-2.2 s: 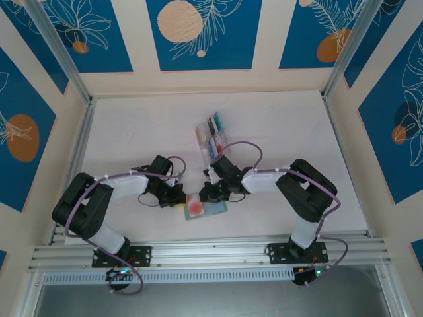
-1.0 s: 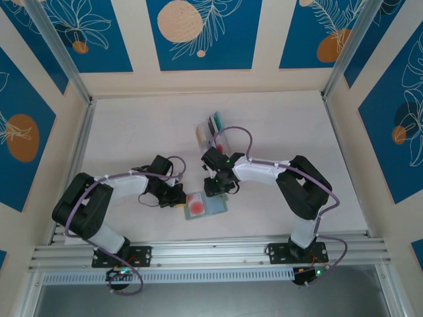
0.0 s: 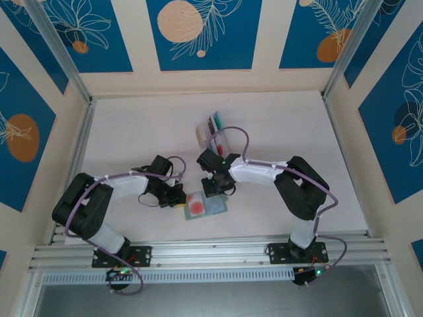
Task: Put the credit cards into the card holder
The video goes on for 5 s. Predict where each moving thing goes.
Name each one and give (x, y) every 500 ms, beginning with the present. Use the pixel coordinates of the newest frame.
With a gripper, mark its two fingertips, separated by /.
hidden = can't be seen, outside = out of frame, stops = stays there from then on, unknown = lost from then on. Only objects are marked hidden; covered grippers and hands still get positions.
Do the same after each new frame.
robot's left gripper: (187, 204)/(187, 204) (189, 204)/(189, 204) (190, 204)/(190, 204) (189, 202)/(189, 202) (189, 202)/(189, 202) (187, 197)/(187, 197) (190, 164)/(190, 164) (199, 155)/(199, 155) (200, 150)/(200, 150) (204, 149)/(204, 149) (210, 147)/(210, 147)
robot's right gripper: (211, 192)/(211, 192) (197, 194)/(199, 193) (189, 198)/(198, 197) (193, 188)/(197, 188) (195, 208)/(196, 208) (200, 183)/(206, 183) (220, 143)/(227, 144) (217, 143)/(223, 143) (213, 144)/(218, 144) stops

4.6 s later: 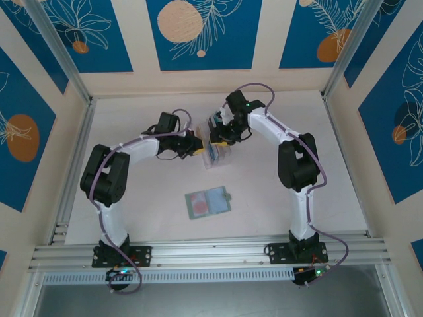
red and white credit card: (219, 146) (219, 146) (219, 146) (218, 146) (218, 144) (221, 143) (222, 143) (222, 143) (223, 142) (228, 134) (225, 150)
robot's left gripper: (205, 149)/(205, 149) (211, 147)/(211, 147) (213, 146)/(213, 146) (213, 146)/(213, 146) (218, 142)/(218, 142) (223, 143)/(223, 143) (223, 145)/(223, 145) (223, 145)/(223, 145) (222, 145)/(222, 145) (214, 144)/(214, 144) (198, 173)/(198, 173)
robot's right gripper: (211, 143)/(217, 144) (213, 143)/(215, 144) (213, 145)/(217, 146) (216, 145)/(216, 145) (222, 140)/(222, 140) (225, 140)/(225, 140) (225, 140)/(227, 140) (226, 139)/(226, 140) (226, 140)/(226, 140) (230, 135)/(231, 135) (237, 139)/(237, 139)

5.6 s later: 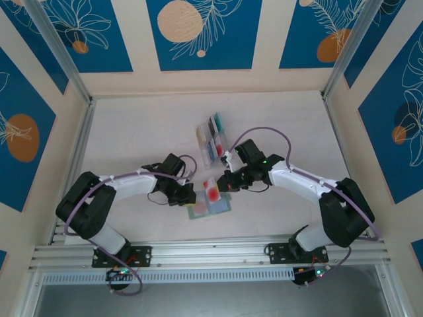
red and white credit card: (211, 191) (209, 195) (207, 199) (205, 201) (203, 202) (201, 203) (199, 204) stops
robot's left gripper: (196, 203)/(196, 203) (194, 206)/(194, 206) (195, 206)/(195, 206) (196, 206)/(196, 206) (196, 206)/(196, 206) (191, 203)/(191, 203) (189, 209)/(189, 209) stops
robot's right gripper: (217, 189)/(217, 189) (213, 193)/(213, 193) (213, 197)/(213, 197) (210, 201)/(210, 201) (209, 203)/(209, 203) (208, 203)/(208, 203) (207, 202)/(207, 202) (203, 204)/(203, 204) (206, 196)/(212, 195) (212, 190)/(218, 188) (213, 196)/(217, 194)

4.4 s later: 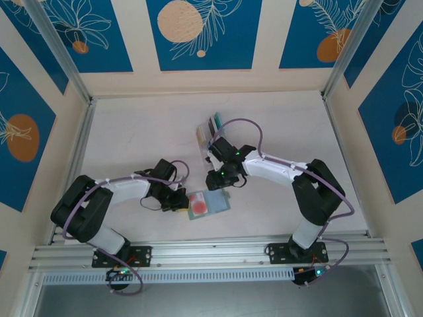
robot's left gripper: (189, 209)/(189, 209) (189, 209)/(189, 209) (189, 209)/(189, 209) (189, 209)/(189, 209) (189, 208)/(189, 208) (184, 202)/(184, 202) (180, 198)/(180, 198) (191, 169)/(191, 169) (200, 157)/(200, 157) (203, 160)/(203, 160) (205, 159)/(205, 159)
robot's right gripper: (211, 187)/(217, 185) (213, 196)/(219, 194) (214, 195)/(214, 195) (201, 193)/(201, 193) (188, 199)/(194, 198) (179, 191)/(186, 191) (195, 182)/(198, 181) (217, 140)/(223, 139) (215, 143)/(221, 142) (213, 144)/(217, 143) (212, 143)/(216, 143)

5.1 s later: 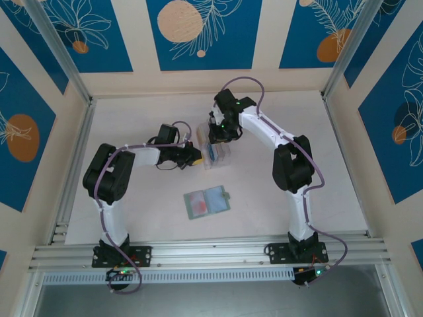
red and white credit card: (219, 146) (219, 146) (219, 146) (218, 146) (217, 146) (217, 145) (220, 137) (218, 155) (212, 187) (209, 195) (207, 198)
robot's left gripper: (205, 159)/(205, 159) (205, 160)/(205, 160) (205, 160)/(205, 160) (206, 158)/(206, 158) (206, 160)/(206, 160) (206, 160)/(206, 160) (205, 152)/(205, 152) (194, 174)/(194, 174) (191, 198)/(191, 198) (191, 202)/(191, 202) (191, 202)/(191, 202)
robot's right gripper: (212, 143)/(216, 143) (210, 143)/(215, 143) (217, 142)/(222, 141) (216, 143)/(222, 142) (215, 144)/(218, 143) (217, 146)/(217, 145) (220, 138)/(220, 138) (223, 140)/(223, 140) (215, 187)/(215, 187) (211, 194)/(211, 194) (209, 195)/(209, 195)

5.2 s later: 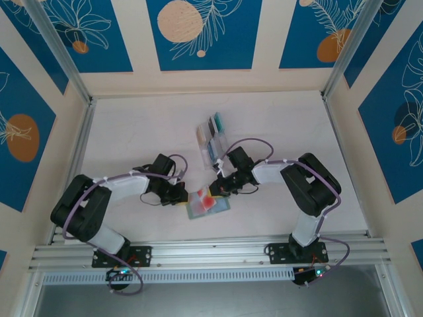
robot's left gripper: (188, 202)/(188, 202) (192, 199)/(192, 199) (193, 203)/(193, 203) (192, 203)/(192, 203) (192, 203)/(192, 203) (192, 203)/(192, 203) (192, 203)/(192, 203) (192, 204)/(192, 204) (183, 207)/(183, 207) (182, 211)/(182, 211) (183, 211)/(183, 211)

